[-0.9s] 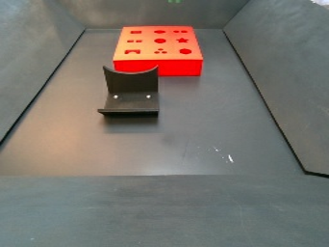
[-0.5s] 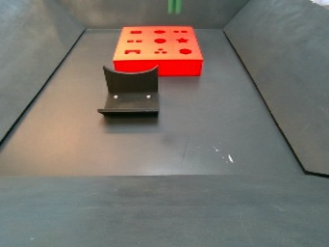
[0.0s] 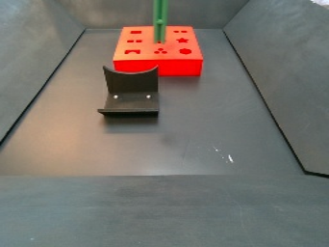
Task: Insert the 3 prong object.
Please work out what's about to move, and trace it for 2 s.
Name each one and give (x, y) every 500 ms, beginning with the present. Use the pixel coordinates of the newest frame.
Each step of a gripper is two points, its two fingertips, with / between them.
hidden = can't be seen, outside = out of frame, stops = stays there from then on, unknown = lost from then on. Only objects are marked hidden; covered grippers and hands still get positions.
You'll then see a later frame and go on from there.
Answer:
green three-prong peg: (160, 18) (156, 24) (158, 24) (161, 24) (162, 24)
robot gripper: outside outside outside (150, 3)/(172, 3) (152, 10)/(174, 11)

